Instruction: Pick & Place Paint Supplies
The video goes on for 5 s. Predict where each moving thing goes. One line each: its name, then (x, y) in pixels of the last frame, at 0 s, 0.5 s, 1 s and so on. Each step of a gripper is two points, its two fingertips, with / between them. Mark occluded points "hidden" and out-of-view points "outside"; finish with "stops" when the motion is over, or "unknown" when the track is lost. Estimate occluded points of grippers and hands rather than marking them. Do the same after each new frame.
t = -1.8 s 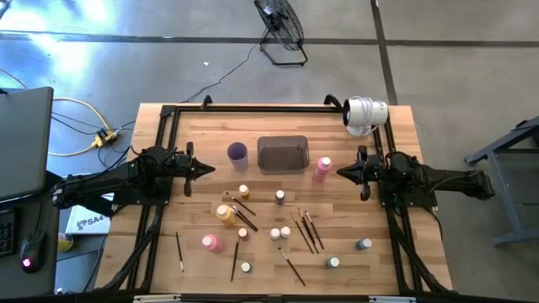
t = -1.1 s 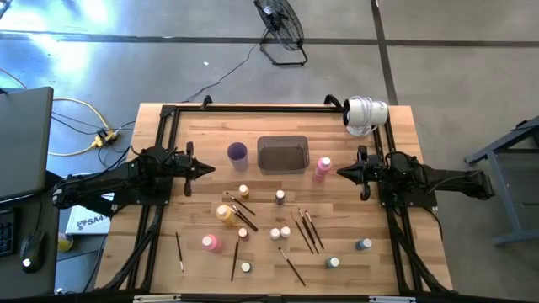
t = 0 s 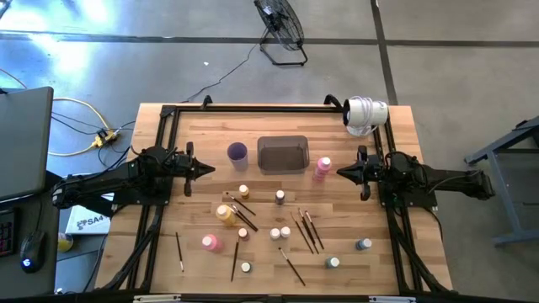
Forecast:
robot's right gripper: (337, 171)/(337, 171) (337, 171)/(337, 171) (337, 171)/(337, 171) (337, 171)/(337, 171) (337, 171)/(337, 171) (337, 171)/(337, 171) (337, 171)/(337, 171) (337, 170)/(337, 170) (339, 161)/(339, 161) (341, 157)/(341, 157) (338, 156)/(338, 156)

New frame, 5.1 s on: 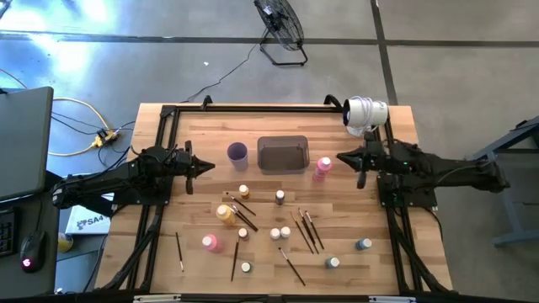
robot's right gripper: (335, 156)/(335, 156) (332, 156)/(332, 156) (333, 156)/(333, 156) (331, 162)/(334, 155) (327, 167)/(331, 155) (322, 169)/(327, 156) (321, 167)/(326, 155) stops

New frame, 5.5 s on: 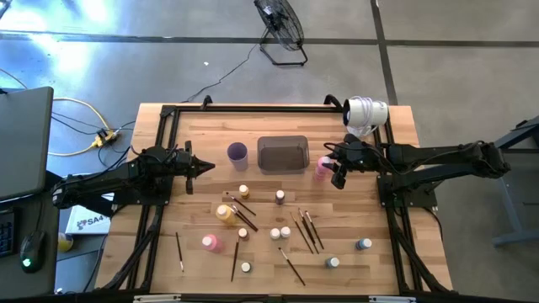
pink paint bottle with white cap: (323, 167) (322, 167) (321, 167) (322, 161) (313, 153) (301, 145) (294, 144) stops
robot's right gripper: (322, 164)/(325, 158) (322, 163)/(324, 157) (320, 163)/(323, 158) (321, 156)/(324, 150) (320, 147)/(322, 141) (299, 137)/(301, 131) (294, 136)/(296, 130) stops

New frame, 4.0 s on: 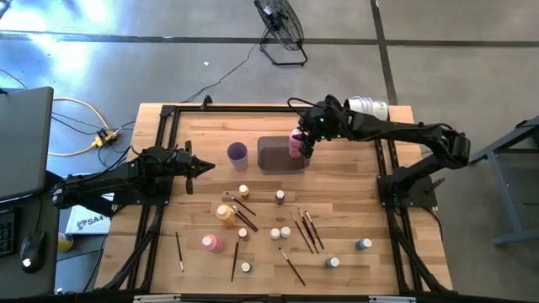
robot's right gripper: (293, 136)/(295, 131) (294, 134)/(296, 129) (294, 136)/(296, 132) (293, 139)/(297, 132) (295, 136)/(299, 128) (300, 144)/(302, 135) (298, 146)/(299, 138) (298, 144)/(300, 135) (298, 144)/(300, 136) (298, 142)/(300, 133) (298, 140)/(301, 131)

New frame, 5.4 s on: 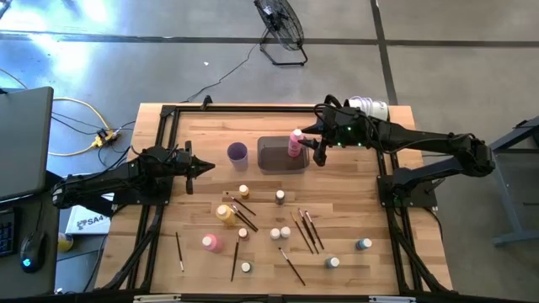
robot's right gripper: (298, 140)/(301, 132) (298, 140)/(301, 132) (298, 140)/(301, 132) (298, 140)/(301, 132) (301, 153)/(303, 145) (303, 161)/(303, 156) (302, 162)/(302, 160) (310, 149)/(310, 149) (323, 144)/(323, 144) (329, 151)/(329, 151) (330, 146)/(330, 146)

